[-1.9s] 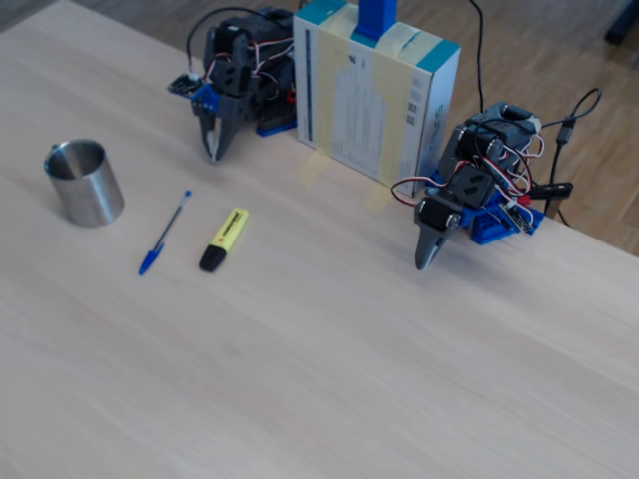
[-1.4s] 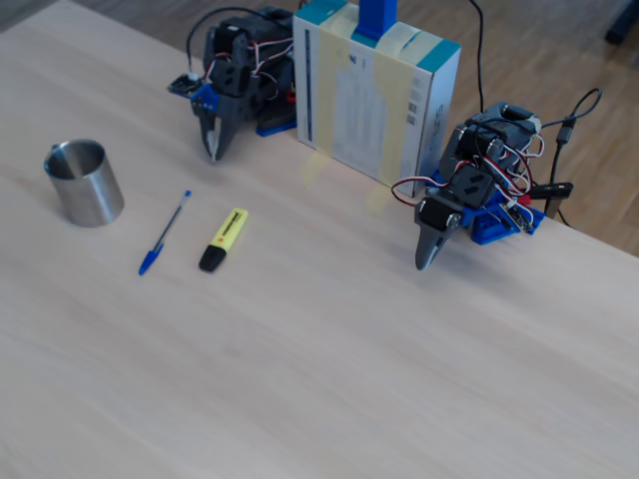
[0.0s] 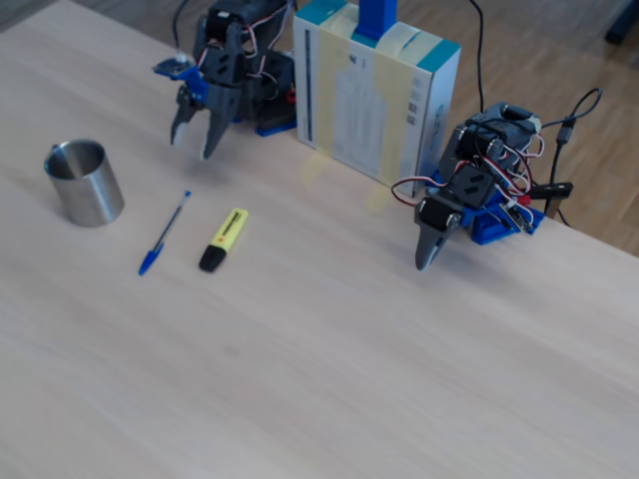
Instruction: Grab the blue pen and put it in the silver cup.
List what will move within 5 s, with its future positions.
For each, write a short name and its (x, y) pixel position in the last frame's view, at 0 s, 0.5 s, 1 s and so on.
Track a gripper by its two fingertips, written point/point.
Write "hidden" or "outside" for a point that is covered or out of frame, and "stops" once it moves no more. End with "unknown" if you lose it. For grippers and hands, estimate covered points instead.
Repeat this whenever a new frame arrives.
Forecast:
blue pen: (165, 233) (165, 233) (165, 233) (165, 233) (165, 233) (166, 234) (164, 236) (159, 222) (128, 178) (67, 127) (23, 102)
gripper: (196, 165)/(181, 159) (174, 188)/(159, 180) (177, 228)/(160, 218) (181, 251)/(162, 241) (170, 247)/(154, 236) (167, 244)/(166, 243) (166, 245)/(165, 244) (163, 237)/(162, 236) (135, 178)/(133, 178) (70, 129)/(68, 129) (11, 96)/(10, 96)

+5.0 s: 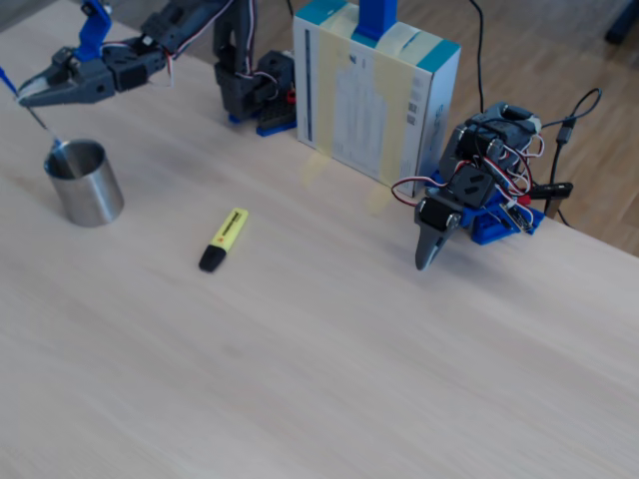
blue pen: (23, 102) (15, 108) (22, 133) (30, 155) (32, 155) (33, 153) (41, 159) (49, 166) stops
gripper: (11, 96)/(10, 96) outside (6, 130)/(5, 129) (15, 156)/(14, 156) (14, 154)/(13, 154) (15, 152)/(15, 151) (15, 142)/(15, 142) (20, 147)/(20, 146) (30, 162)/(27, 158) (28, 152)/(24, 148) (48, 138)/(36, 132)

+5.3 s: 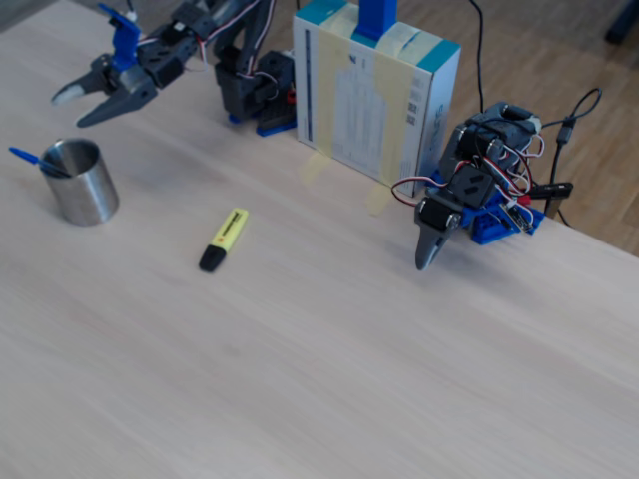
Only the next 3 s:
gripper: (65, 121)/(53, 116) (109, 116)/(93, 113) (147, 144)/(132, 140) (181, 163)/(167, 157) (205, 165)/(199, 161) (207, 164)/(207, 164) (207, 164)/(207, 164)

